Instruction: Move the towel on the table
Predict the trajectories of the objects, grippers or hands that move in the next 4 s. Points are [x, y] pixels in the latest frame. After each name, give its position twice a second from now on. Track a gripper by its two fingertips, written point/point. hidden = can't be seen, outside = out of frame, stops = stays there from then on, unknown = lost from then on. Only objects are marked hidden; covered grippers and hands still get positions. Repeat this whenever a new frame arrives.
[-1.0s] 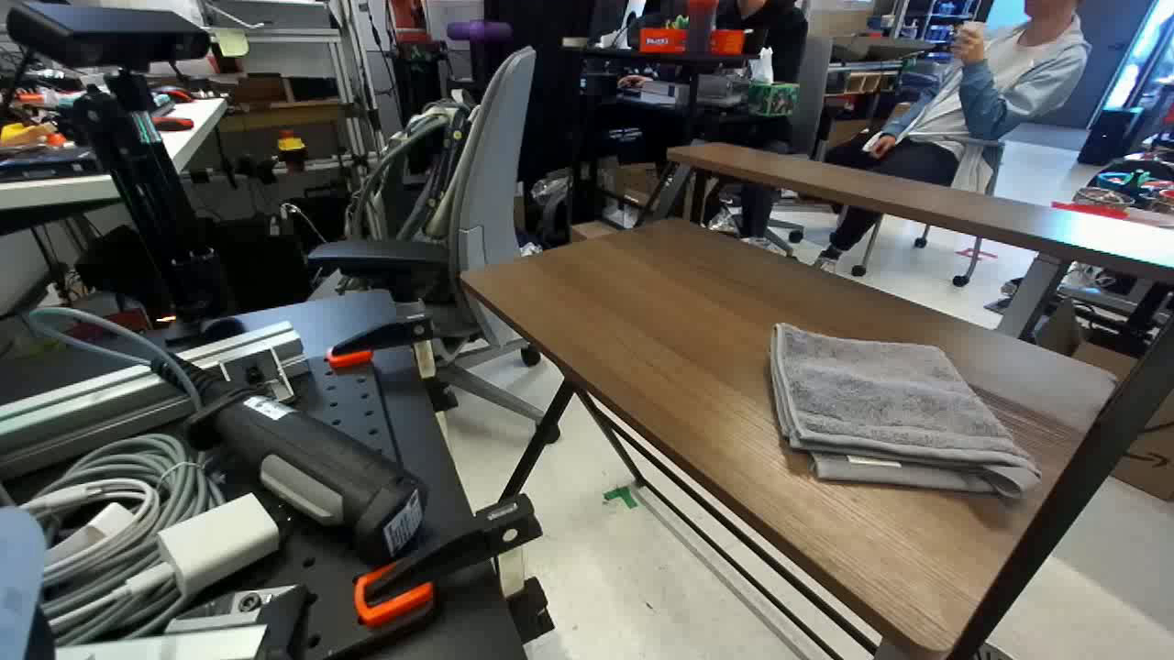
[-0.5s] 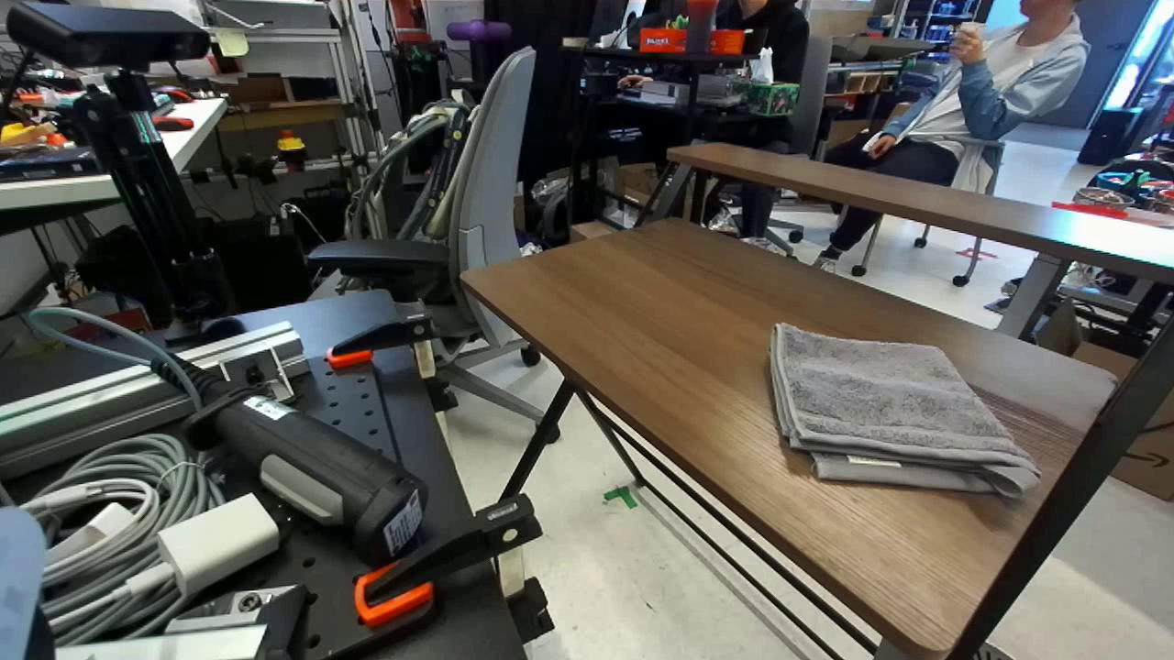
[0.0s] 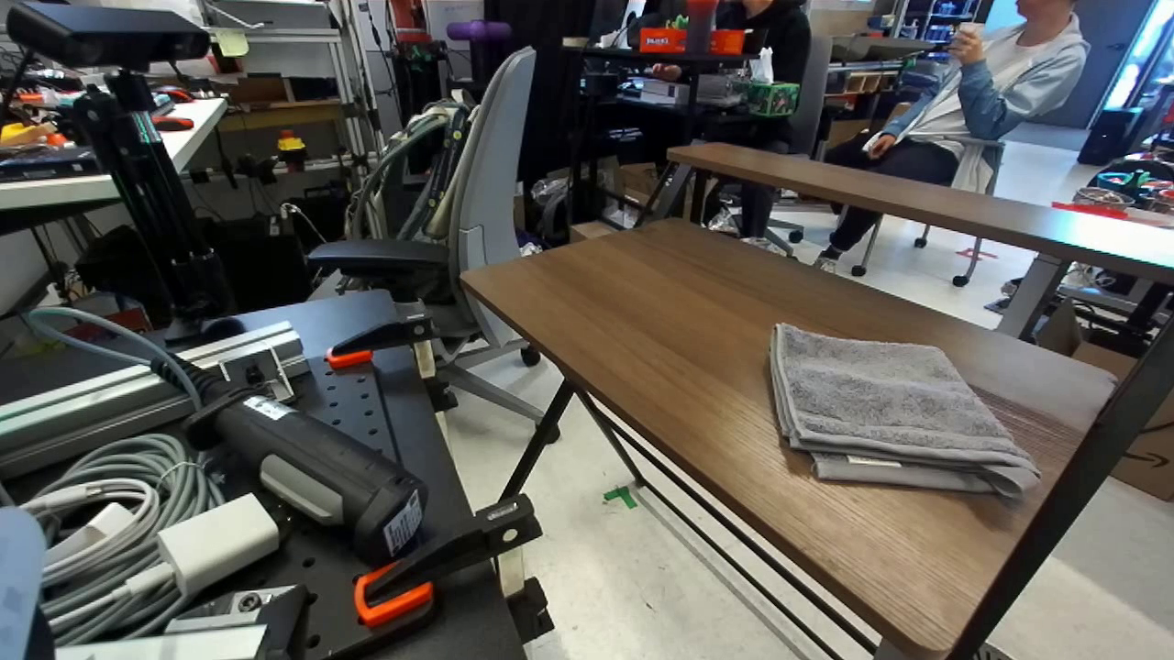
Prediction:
folded gray towel: [888, 409] [888, 409] [888, 409] [888, 409] [888, 409] [888, 409] [888, 409] [876, 403] [817, 364]
gripper: outside outside [802, 193]/[832, 170] [813, 235]/[842, 219] [836, 274]/[883, 251] [826, 350]/[876, 328] [858, 390]/[914, 369] [839, 412]/[891, 392] [792, 376]/[833, 358]

